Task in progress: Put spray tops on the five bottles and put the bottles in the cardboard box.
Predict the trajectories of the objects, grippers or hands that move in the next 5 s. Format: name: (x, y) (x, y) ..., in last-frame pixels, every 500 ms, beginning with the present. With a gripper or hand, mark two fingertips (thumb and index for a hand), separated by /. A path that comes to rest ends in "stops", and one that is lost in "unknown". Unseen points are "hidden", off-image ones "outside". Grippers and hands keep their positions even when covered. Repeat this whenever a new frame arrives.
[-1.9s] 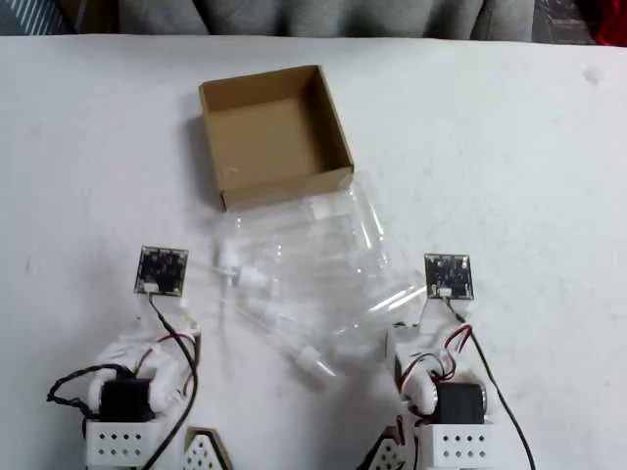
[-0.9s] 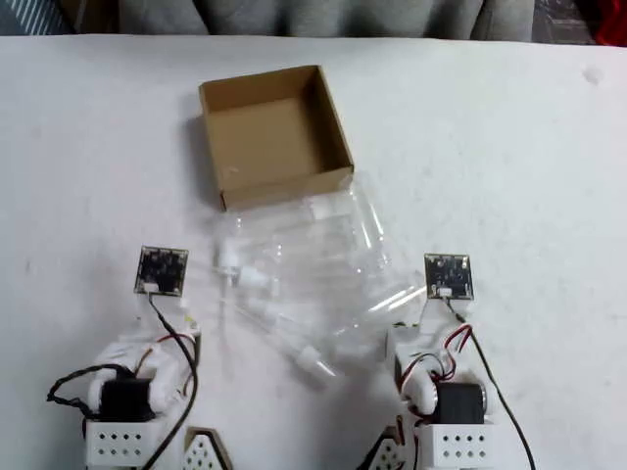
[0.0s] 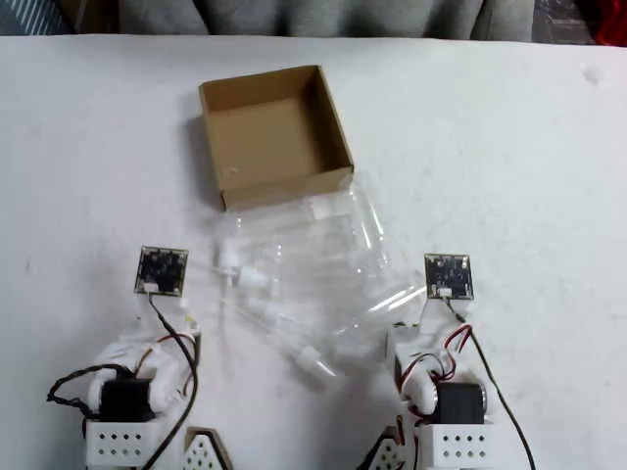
clear plastic bottle: (365, 223) (365, 223) (365, 221) (365, 219) (365, 219) (366, 219) (368, 219) (370, 219) (399, 223) (418, 237) (448, 262)
right gripper: (417, 311)/(429, 311) (417, 311)/(429, 311) (428, 285)/(440, 285) (440, 253)/(452, 254) (400, 225)/(418, 222) (379, 203)/(411, 199) (364, 206)/(400, 201) (353, 208)/(391, 202) (401, 194)/(442, 193) (455, 207)/(494, 213) (466, 278)/(498, 277)

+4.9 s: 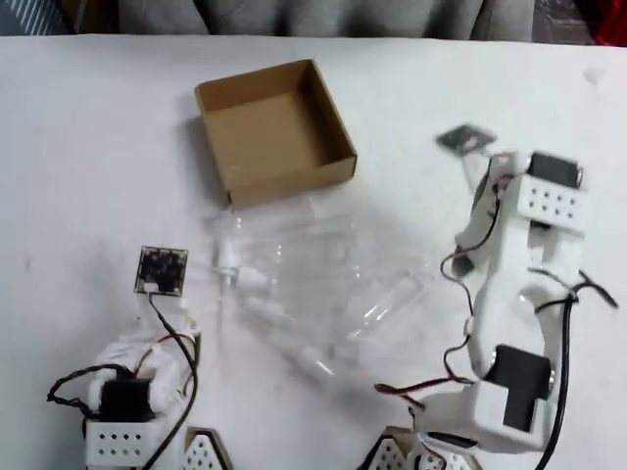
clear plastic bottle: (441, 257) (476, 286) (485, 297) (496, 334) (498, 340) (496, 339) (496, 336) (499, 335) (514, 333) hidden hidden
right gripper: (458, 270)/(495, 276) (494, 311)/(509, 278) (504, 309)/(529, 286) (525, 318)/(557, 314) (528, 317)/(554, 330) (527, 315)/(543, 344) (519, 313)/(528, 353) (503, 313)/(510, 356) (505, 311)/(513, 354) (506, 306)/(531, 329) (498, 304)/(539, 301)

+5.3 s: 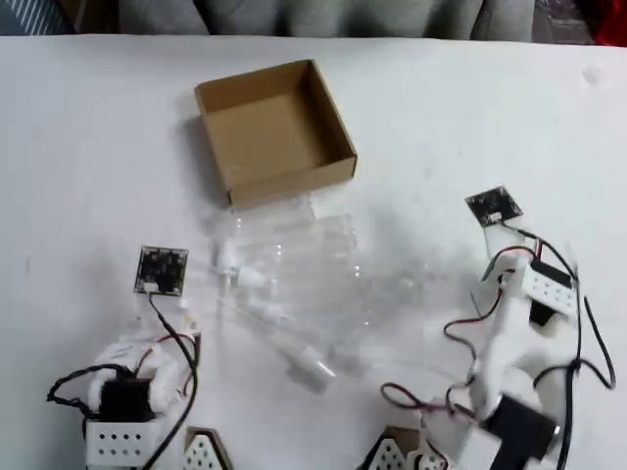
clear plastic bottle: hidden (539, 323) (539, 323) hidden hidden (556, 303) (572, 309) (570, 327) (565, 331) stops
white spray top: (250, 279) (250, 279) (250, 279) (250, 279) (250, 279) (250, 279) (250, 279) (250, 279) (250, 279) (250, 279) (247, 294)
left gripper: (172, 311)/(184, 313) (172, 311)/(184, 313) (172, 311)/(184, 313) (172, 311)/(184, 313) (172, 311)/(184, 313) (170, 306)/(182, 308) (157, 282)/(168, 282) (158, 252)/(175, 251) (166, 252)/(197, 252) (194, 247)/(238, 247) (209, 259)/(246, 264)
right gripper: (492, 304)/(533, 294) (496, 296)/(538, 286) (499, 293)/(541, 283) (499, 295)/(541, 284) (502, 294)/(544, 282) (521, 289)/(566, 278) (537, 296)/(584, 290) (536, 314)/(584, 308) (534, 315)/(582, 309) (534, 315)/(582, 309) (530, 319)/(578, 313)

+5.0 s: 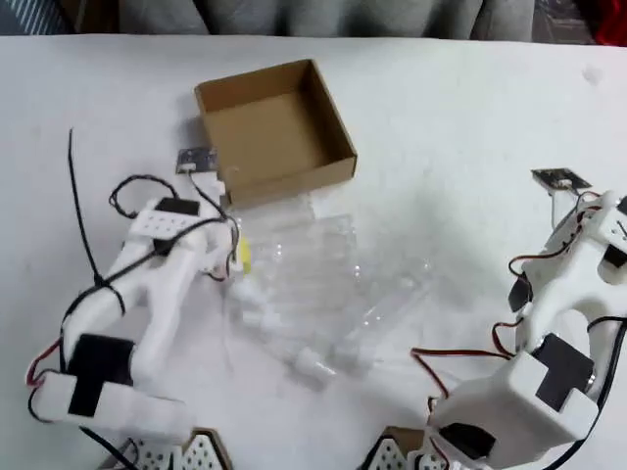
clear plastic bottle: (563, 334) (563, 334) (563, 334) (563, 334) (552, 336) (504, 301) (419, 262) (321, 236) (284, 256) (261, 287) (243, 313)
white spray top: (225, 273) (225, 277) (226, 276) (226, 275) (217, 274) hidden hidden hidden hidden hidden (111, 130)
white spray top: (247, 294) (242, 300) (250, 296) (250, 299) (251, 305) (254, 310) (251, 306) (244, 298) hidden hidden hidden
left gripper: (209, 259)/(246, 264) (211, 260)/(249, 265) (215, 254)/(254, 258) (222, 258)/(251, 262) (219, 256)/(240, 260) (179, 231)/(202, 231) (103, 188)/(122, 185) (17, 141)/(27, 137) (31, 131)/(46, 126) (70, 130)/(95, 124) (101, 132)/(134, 125)
right gripper: (530, 319)/(578, 313) (530, 320)/(578, 314) (530, 320)/(578, 314) (530, 320)/(578, 314) (518, 314)/(565, 308) (474, 275)/(521, 269) (389, 242)/(433, 227) (285, 223)/(325, 193) (242, 249)/(277, 212) (213, 285)/(245, 244) (190, 315)/(219, 271)

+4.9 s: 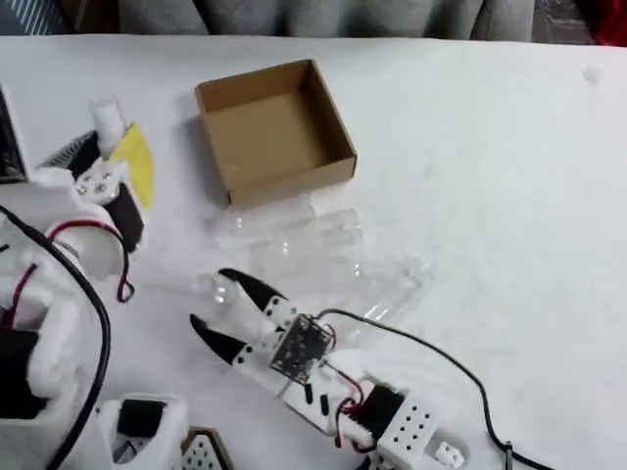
clear plastic bottle: (243, 312) (243, 313) (243, 314) (243, 314) (243, 314) (244, 314) (245, 313) (247, 312) (270, 291) (302, 242) (275, 172)
white spray top: (111, 127) (114, 142) (116, 156) (134, 180) (162, 212) (180, 233) (190, 247) (201, 261) (230, 233) (286, 173) (280, 95)
left gripper: (101, 129)/(133, 122) (104, 143)/(136, 136) (107, 156)/(138, 149) (124, 179)/(155, 173) (152, 209)/(181, 204) (167, 227)/(205, 225) (175, 237)/(228, 238) (183, 247)/(250, 252) (171, 246)/(243, 252) (176, 248)/(189, 251) (253, 268)/(266, 274)
right gripper: (190, 314)/(218, 270) (191, 316)/(219, 273) (193, 318)/(220, 275) (193, 320)/(220, 276) (194, 320)/(220, 276) (196, 320)/(223, 275) (198, 318)/(226, 273) (201, 317)/(230, 271) (220, 289)/(255, 246) (265, 225)/(306, 198) (243, 151)/(294, 129)

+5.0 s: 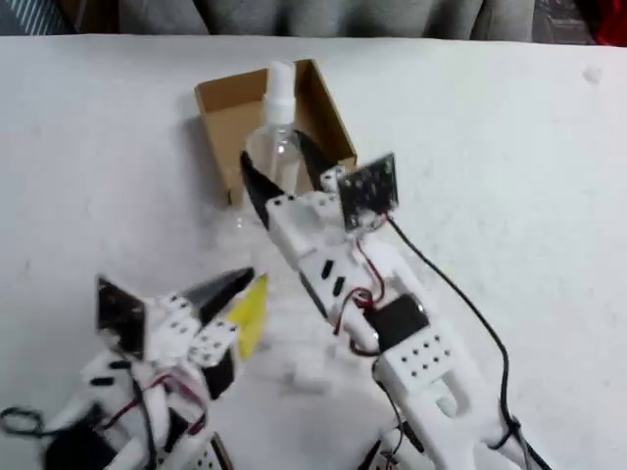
clear plastic bottle: (275, 172) (265, 195) (267, 184) (282, 140) (296, 97) (303, 67) (301, 65) (303, 71) stops
white spray top: (280, 95) (265, 119) (292, 120) (303, 83) (314, 45) (317, 19) (311, 19) (309, 28) stops
left gripper: (253, 268)/(266, 274) (266, 247)/(282, 253) (257, 244)/(269, 245) (211, 249)/(224, 248) (165, 254)/(178, 251) (138, 257)/(151, 253) stops
right gripper: (243, 151)/(294, 129) (230, 179)/(281, 155) (241, 166)/(293, 146) (258, 126)/(304, 110) (275, 85)/(315, 74) (283, 57)/(319, 49) (281, 56)/(317, 49) (284, 65)/(319, 57) stops
human hand: outside outside outside outside outside outside outside (380, 466)/(471, 455) (369, 464)/(462, 457) (359, 462)/(452, 459) (358, 460)/(451, 458)

